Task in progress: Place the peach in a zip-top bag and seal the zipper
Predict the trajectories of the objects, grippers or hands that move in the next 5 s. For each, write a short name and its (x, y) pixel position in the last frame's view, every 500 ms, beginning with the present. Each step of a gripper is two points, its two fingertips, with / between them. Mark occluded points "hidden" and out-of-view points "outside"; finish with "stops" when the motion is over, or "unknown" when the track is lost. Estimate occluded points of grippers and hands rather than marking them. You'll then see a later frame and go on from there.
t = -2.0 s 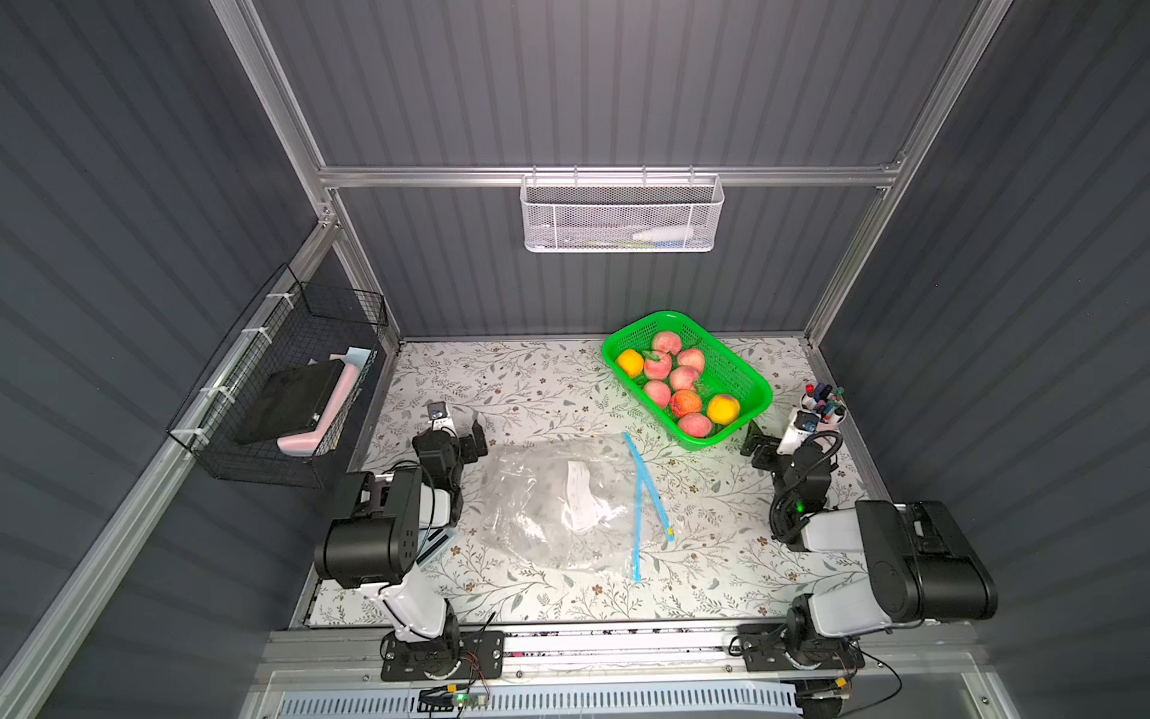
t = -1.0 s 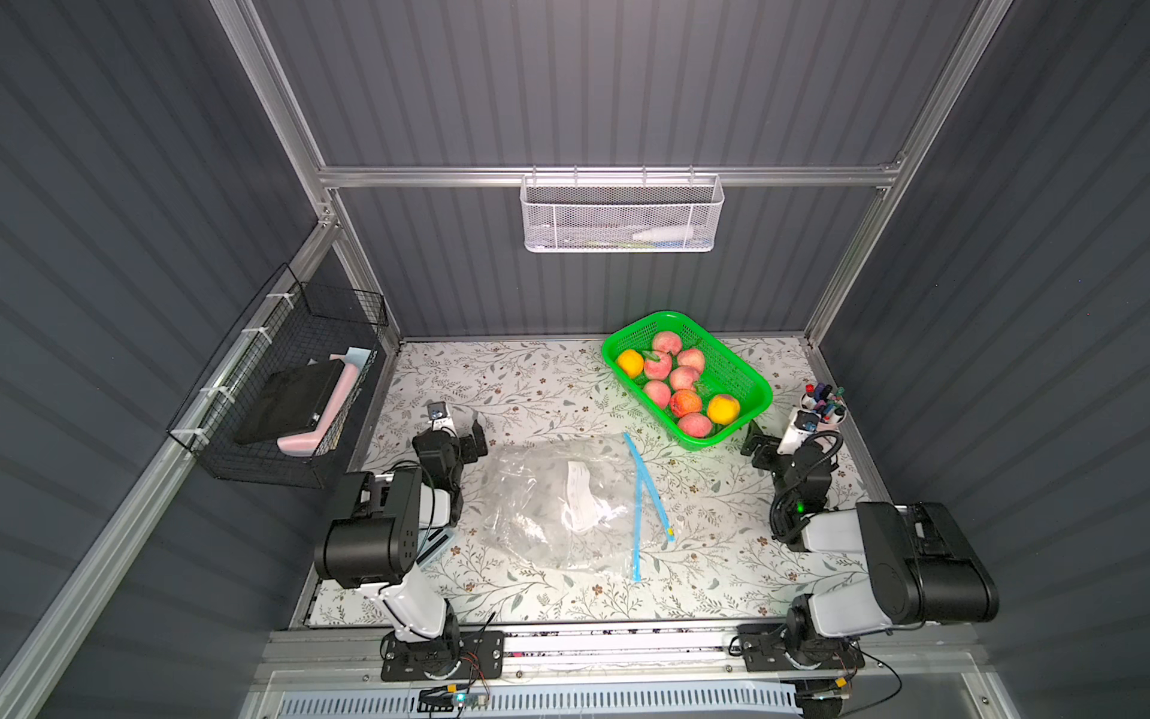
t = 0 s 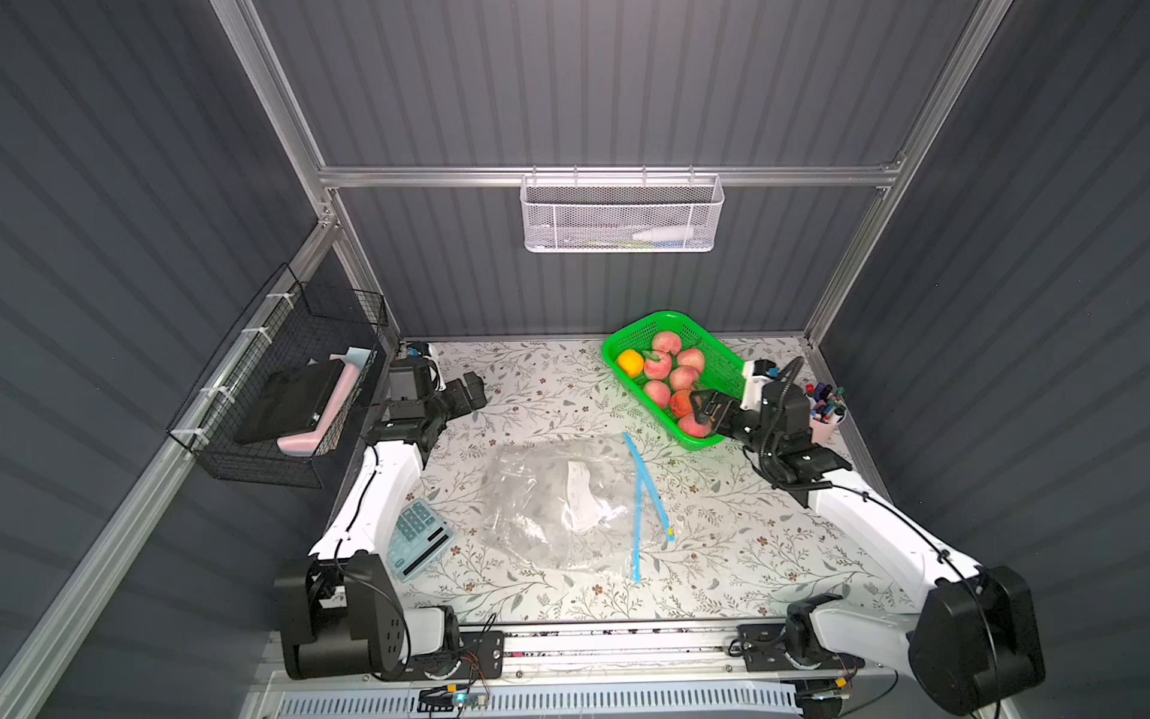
clear zip-top bag with yellow slider: (568, 502) (568, 502) (567, 498) (557, 480) (550, 467) (549, 467) (544, 467) (543, 467) (541, 464) (541, 459) (547, 449)
clear zip-top bag with blue zipper: (561, 509) (561, 509) (558, 507) (546, 496) (539, 487) (538, 487) stops
robot's left gripper: (441, 396)/(482, 382) (477, 424)/(516, 410) (506, 491)/(532, 479) (499, 447)/(502, 447) (476, 404)/(515, 398) (541, 453)/(572, 443) (538, 475)/(565, 466) (534, 473)/(560, 467) stops
robot's right gripper: (691, 395)/(725, 407) (635, 446)/(666, 453) (623, 441)/(653, 448) (622, 442)/(653, 450) (615, 449)/(639, 457) (614, 456)/(635, 464) (607, 454)/(626, 462) (607, 456)/(625, 464) (599, 450)/(613, 456) (591, 437)/(604, 442) (598, 433)/(599, 433)

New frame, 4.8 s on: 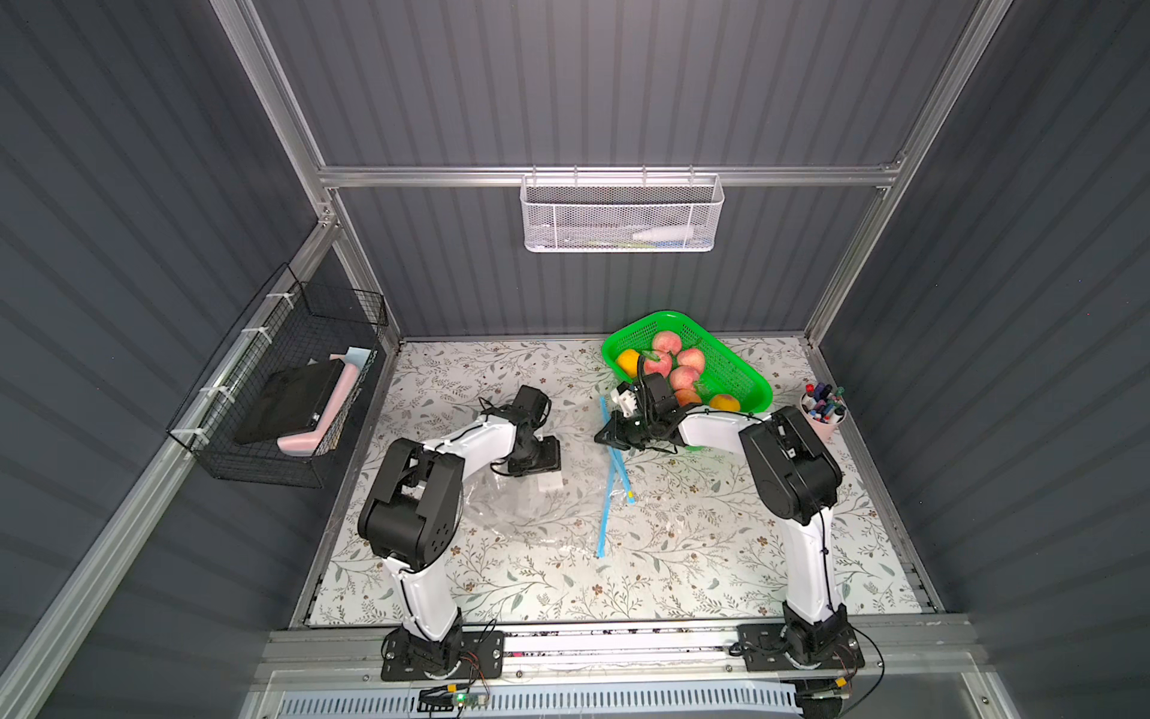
clear zip-top bag with yellow slider: (541, 457) (556, 437) (565, 431) (562, 434) (556, 439) (545, 443) (539, 444) stops
robot's left gripper: (534, 470)/(559, 466) (548, 423)/(580, 421) (581, 423)/(616, 431) (600, 428)/(629, 435) (607, 432)/(619, 434) (606, 438)/(607, 439) (601, 441)/(603, 441) (600, 442)/(602, 442) (596, 439)/(606, 441) (596, 429)/(597, 429) (568, 397)/(569, 397)
robot's right gripper: (595, 440)/(595, 440) (612, 411)/(612, 411) (623, 398)/(623, 399) (616, 404)/(616, 405) (612, 410)/(613, 410) (612, 406)/(617, 416) (637, 404)/(648, 416) (622, 420)/(627, 423) (618, 426)/(618, 426) (617, 427)/(622, 430) (629, 425)/(637, 428)

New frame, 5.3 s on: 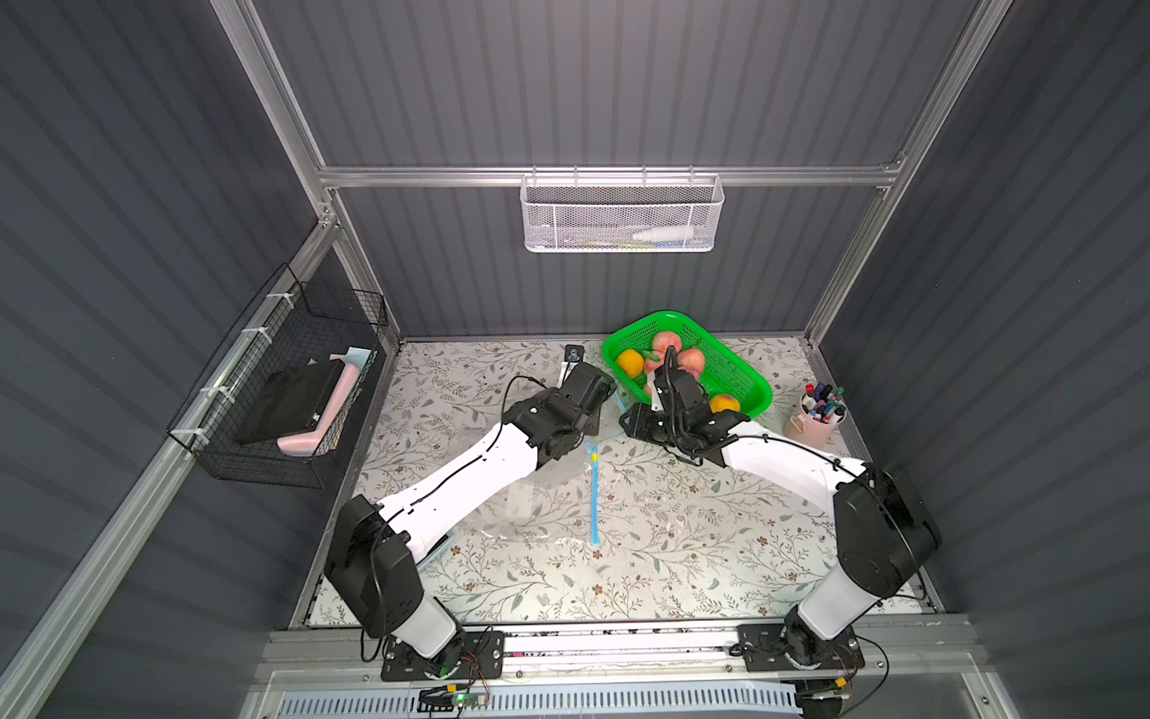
orange-red peach: hidden hidden (685, 403) (686, 402) (688, 400) (694, 379) (668, 393) (642, 408) (621, 419) (615, 417) (608, 418)
robot's left gripper: (572, 402)/(573, 402) (591, 418)/(592, 418) (596, 425)/(597, 425) (598, 426)/(599, 426) (600, 427)/(601, 427) (602, 422)/(603, 422) (603, 420)/(604, 420) (603, 419)/(604, 419) (600, 411)/(601, 411) (596, 402)/(597, 402) (593, 398)/(594, 398)
robot's right gripper: (620, 419)/(636, 424) (653, 380)/(691, 388) (674, 382)/(706, 389) (675, 401)/(703, 406) (682, 396)/(705, 402) (691, 373)/(709, 381) (657, 397)/(665, 401) (631, 407)/(637, 411) (622, 420)/(632, 424) (611, 412)/(627, 414) (598, 414)/(625, 413)

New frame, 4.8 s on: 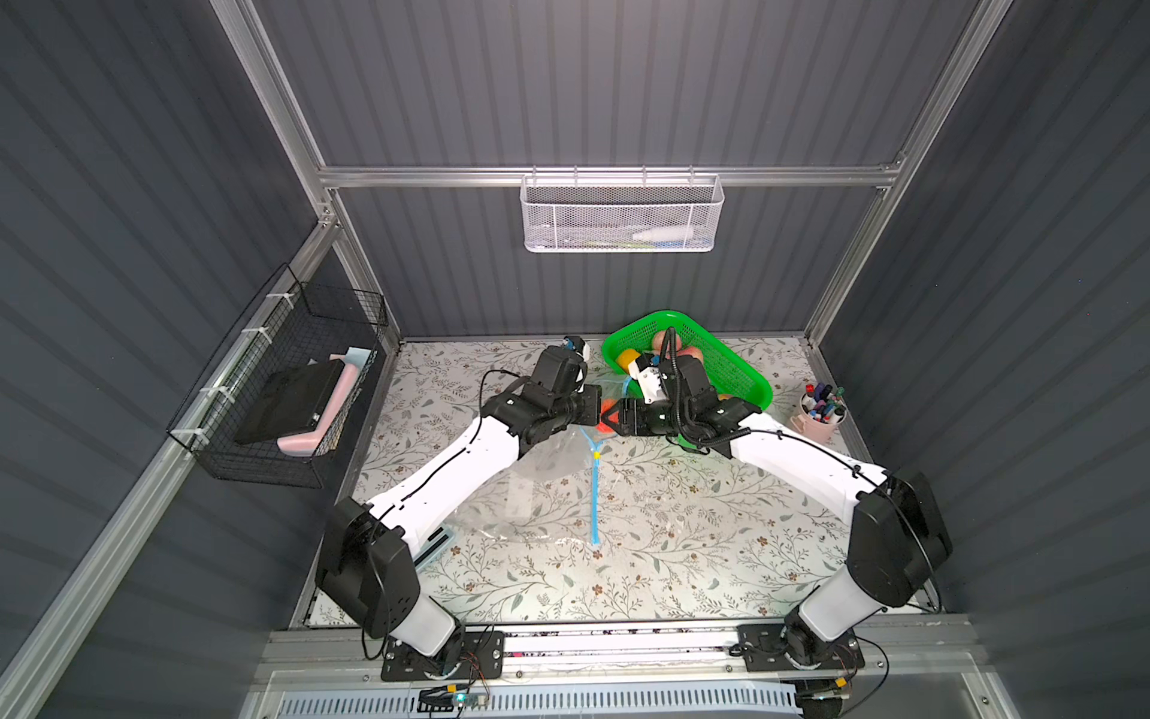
clear zip-top bag with yellow slider: (543, 435) (541, 435) (537, 435) (534, 410) (534, 419) (553, 424) stops
orange-red peach: (611, 417) (604, 419) (593, 421) (546, 399) (534, 413) (554, 416) stops
robot's left gripper: (594, 398)/(595, 398) (592, 398)/(593, 398) (589, 394)/(590, 394) (553, 336)/(554, 336) (556, 350)/(557, 350) (592, 382)/(594, 382) (592, 384)/(593, 384) (597, 374)/(597, 374) (599, 376)/(600, 376) stops
robot's right gripper: (603, 418)/(625, 418) (613, 405)/(635, 405) (605, 413)/(631, 416) (593, 377)/(618, 381) (576, 386)/(602, 390) (650, 371)/(685, 379) (651, 364)/(682, 376) (648, 380)/(675, 395) (645, 384)/(669, 397) (645, 391)/(666, 402) (668, 372)/(688, 382)

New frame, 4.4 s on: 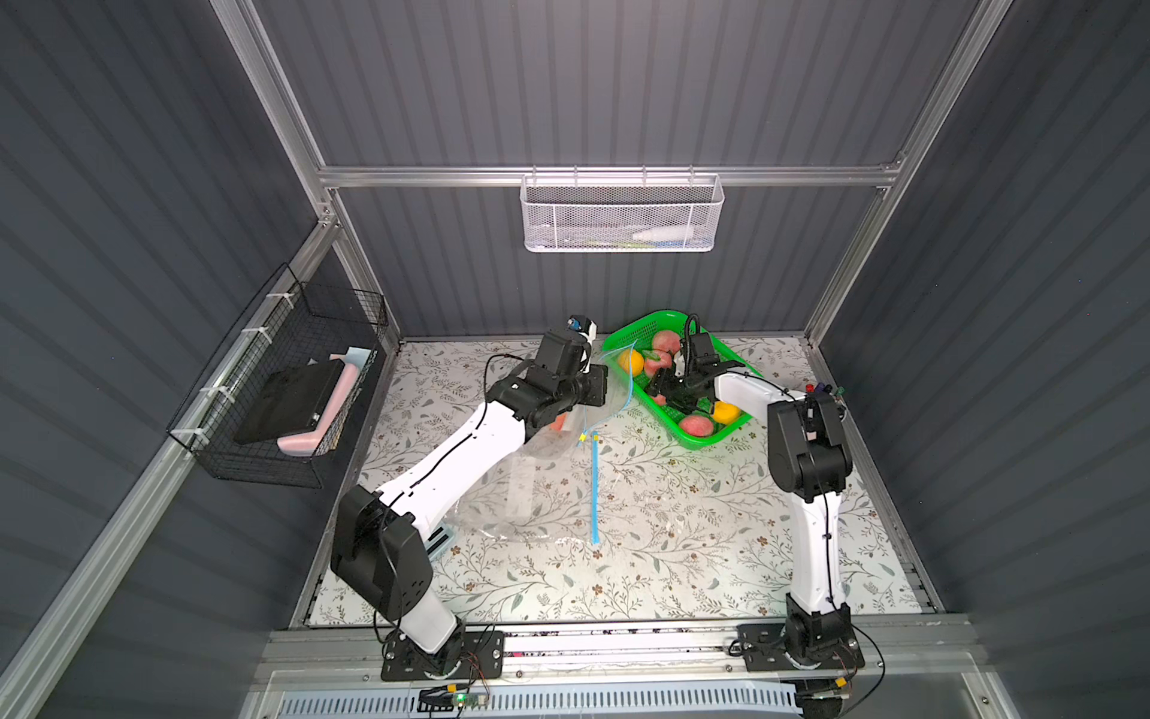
orange-red peach: (555, 419) (557, 419) (559, 419) (561, 419) (560, 423) (560, 426) (559, 429) (555, 434) (543, 444) (554, 455) (559, 457)
pink peach: (661, 392) (655, 387) (649, 382) (643, 377) (630, 388) (612, 394) (587, 399) (563, 402) (544, 420) (556, 431) (559, 430)
robot's left gripper: (600, 376)/(601, 376) (603, 378)/(605, 378) (608, 380)/(609, 380) (610, 382)/(611, 382) (601, 374)/(602, 374) (596, 366)/(597, 366) (590, 366)/(591, 366) (559, 363)/(560, 363) (549, 369)/(550, 369) (586, 391)/(588, 391) (592, 386)/(593, 386)
robot's right gripper: (645, 391)/(666, 402) (662, 377)/(683, 388) (669, 370)/(687, 373) (629, 387)/(644, 378) (617, 398)/(635, 389) (607, 402)/(629, 390) (619, 376)/(646, 365) (643, 359)/(683, 357) (668, 369)/(704, 379) (675, 372)/(707, 380) (676, 377)/(707, 384)

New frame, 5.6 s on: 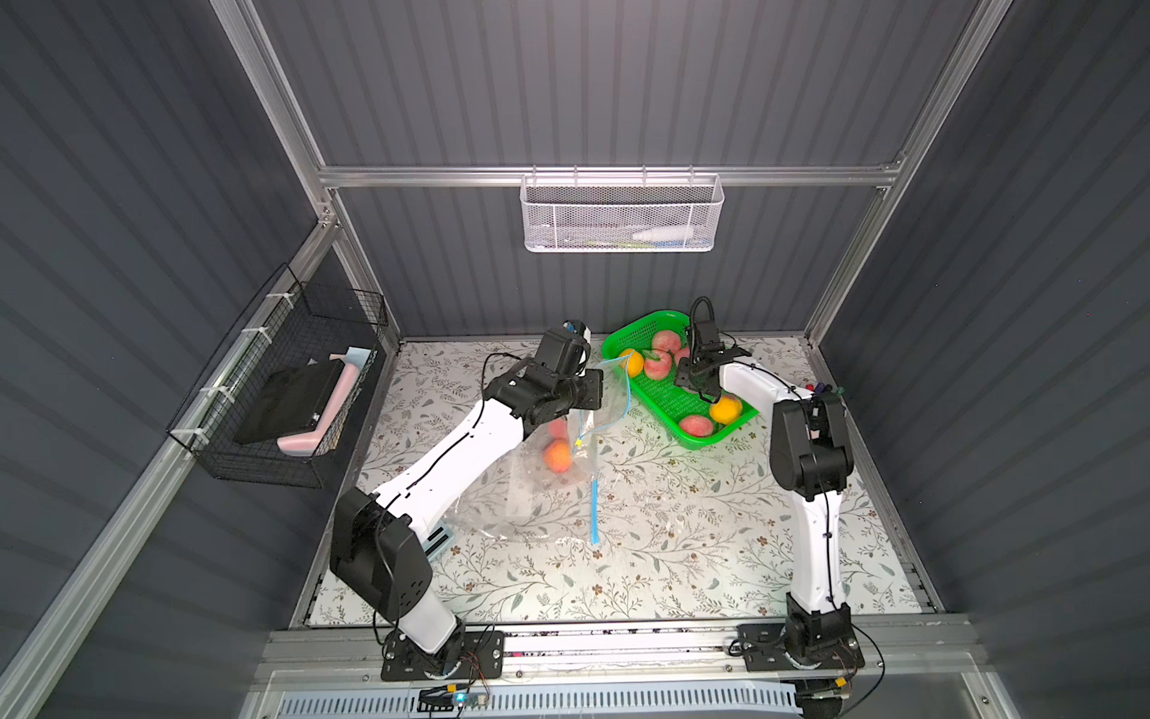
pink peach: (688, 361) (688, 363) (674, 368) (628, 373) (618, 376) (621, 378) (614, 385) (602, 393) (589, 392) (579, 405) (562, 415)
robot's left gripper: (593, 384)/(594, 384) (597, 383)/(598, 383) (594, 388)/(595, 387) (592, 375)/(593, 375) (590, 375)/(591, 375) (593, 370)/(594, 370) (599, 371)/(600, 371) (589, 373)/(590, 373) (574, 367)/(575, 367) (568, 364)/(569, 364) (551, 364)/(552, 364)
robot's right gripper: (681, 378)/(704, 383) (690, 371)/(712, 379) (668, 373)/(684, 374) (623, 381)/(632, 375) (616, 384)/(628, 375) (618, 391)/(633, 379) (608, 400)/(627, 384) (599, 396)/(629, 373) (605, 375)/(639, 353) (597, 388)/(630, 368) (613, 362)/(645, 350)

